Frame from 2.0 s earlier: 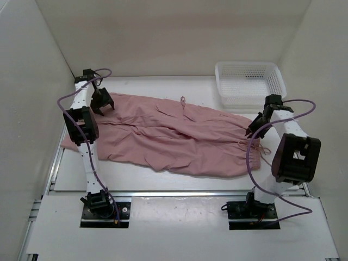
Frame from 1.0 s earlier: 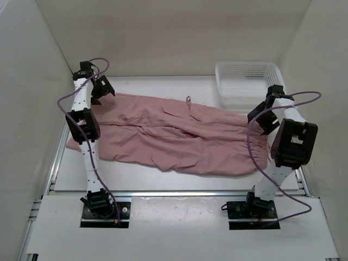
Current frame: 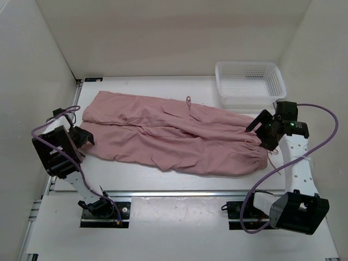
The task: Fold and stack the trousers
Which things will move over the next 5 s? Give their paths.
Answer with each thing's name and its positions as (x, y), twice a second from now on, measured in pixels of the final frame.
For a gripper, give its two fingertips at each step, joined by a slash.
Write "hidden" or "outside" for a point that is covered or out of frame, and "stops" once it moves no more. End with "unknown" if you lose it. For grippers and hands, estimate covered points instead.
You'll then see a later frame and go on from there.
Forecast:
pink trousers: (169, 134) (171, 134) (173, 134) (173, 134) (169, 124) (172, 131) (176, 136) (183, 135) (184, 129) stops
robot's left gripper: (84, 156)/(92, 144) (85, 147)/(85, 147) (80, 133)/(80, 133) (86, 131)/(86, 131) (82, 109)/(82, 109) (77, 115)/(77, 115) (84, 107)/(84, 107) (91, 98)/(91, 98) (94, 83)/(94, 83) (95, 89)/(107, 79) (87, 103)/(97, 96)
robot's right gripper: (247, 131)/(260, 144) (246, 141)/(260, 154) (236, 162)/(247, 177) (241, 167)/(247, 176) (259, 149)/(259, 149) (269, 158)/(269, 158) (275, 152)/(275, 152) (272, 138)/(272, 138) (273, 131)/(273, 131) (269, 115)/(280, 126) (261, 130)/(273, 142)

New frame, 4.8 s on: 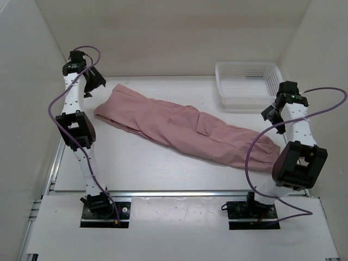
pink trousers: (186, 129) (186, 129) (185, 129) (181, 130) (181, 130) (182, 130) (182, 130) (177, 129) (167, 128) (174, 134) (175, 135)
robot's left gripper: (92, 95)/(103, 87) (94, 112)/(103, 105) (101, 103)/(101, 103) (85, 98)/(99, 88) (92, 122)/(102, 112) (100, 125)/(110, 114) (97, 121)/(104, 113) (94, 109)/(94, 109) (86, 73)/(86, 73) (153, 129)/(169, 131) (161, 119)/(162, 119)
robot's right gripper: (267, 120)/(278, 132) (260, 129)/(271, 140) stops

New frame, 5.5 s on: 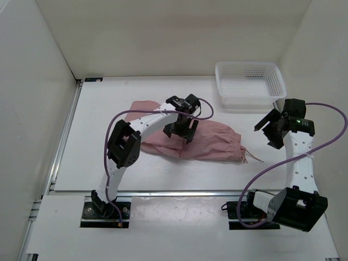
pink trousers: (175, 135) (175, 135) (175, 135) (175, 135) (175, 134) (171, 131) (162, 128) (160, 128) (166, 131) (173, 134) (171, 134)
robot's left gripper: (171, 138)/(187, 143) (178, 136)/(193, 140) (175, 135)/(191, 137) (178, 134)/(193, 136) (181, 134)/(181, 134) (147, 102)/(147, 102) (86, 76)/(86, 76) (79, 75)/(79, 75) (130, 85)/(130, 85) (158, 103)/(158, 103) (151, 104)/(151, 104)
robot's right gripper: (256, 130)/(269, 142) (256, 130)/(269, 143) (256, 130)/(269, 143) (256, 131)/(269, 143) (256, 132)/(269, 144) (256, 132)/(269, 144) (254, 134)/(266, 146) (251, 137)/(264, 149) stops

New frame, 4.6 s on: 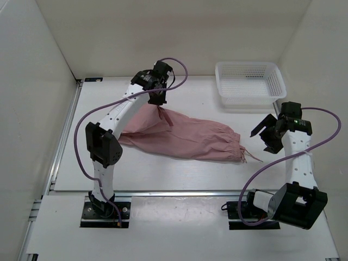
pink trousers: (173, 135) (170, 133) (165, 130) (170, 133) (172, 135) (172, 135) (172, 135) (172, 135) (172, 134) (172, 134) (179, 135)
robot's left gripper: (158, 104)/(158, 104) (140, 100)/(140, 100) (108, 84)/(108, 84) (145, 109)/(159, 112) (150, 107)/(150, 107) (151, 117)/(164, 116) (159, 120)/(159, 120) (161, 105)/(161, 105) (166, 108)/(168, 108) (151, 109)/(151, 109) (166, 111)/(167, 111)
robot's right gripper: (252, 136)/(265, 149) (251, 139)/(264, 151) (251, 139)/(264, 151) (251, 139)/(264, 151) (251, 139)/(264, 151) (250, 141)/(262, 154) stops

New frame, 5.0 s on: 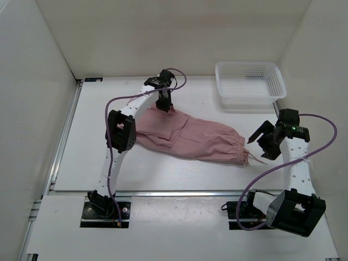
robot's left gripper: (166, 111)/(167, 111) (153, 111)/(156, 111) (160, 128)/(177, 133) (165, 134)/(165, 134) (161, 125)/(164, 126) (163, 129)/(180, 136) (167, 120)/(182, 122) (174, 119)/(174, 119) (172, 110)/(189, 111) (150, 122)/(166, 122) (152, 134)/(165, 134)
robot's right gripper: (249, 143)/(262, 155) (248, 144)/(260, 156) (245, 146)/(257, 158) (245, 146)/(257, 158) (245, 145)/(257, 157) (244, 146)/(256, 158) (244, 146)/(256, 158) (244, 146)/(256, 158) (244, 147)/(256, 159) (245, 148)/(254, 157) (241, 154)/(246, 159)

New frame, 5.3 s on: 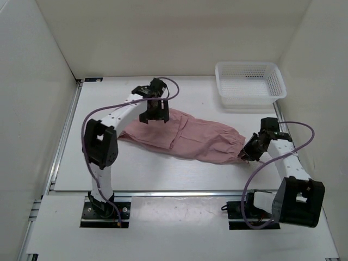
pink trousers: (178, 135) (178, 134) (178, 134) (178, 134) (178, 133) (174, 132) (161, 129) (142, 125) (159, 128) (165, 130) (167, 130)
robot's left gripper: (148, 123)/(164, 122) (112, 123)/(123, 117) (119, 137)/(127, 132) (112, 143)/(123, 136) (115, 124)/(129, 119) (128, 130)/(128, 130) (105, 106)/(105, 106) (113, 93)/(113, 93) (168, 93)/(168, 93) (166, 112)/(183, 110) (151, 129)/(151, 129)
robot's right gripper: (239, 155)/(242, 157) (183, 123)/(183, 123) (166, 150)/(166, 150) (174, 151)/(174, 151) (183, 138)/(187, 138) (202, 141)/(208, 141) (218, 143)/(223, 144) (219, 145)/(225, 146) (224, 145)/(229, 146) (229, 149)/(231, 149) (198, 127)/(200, 127)

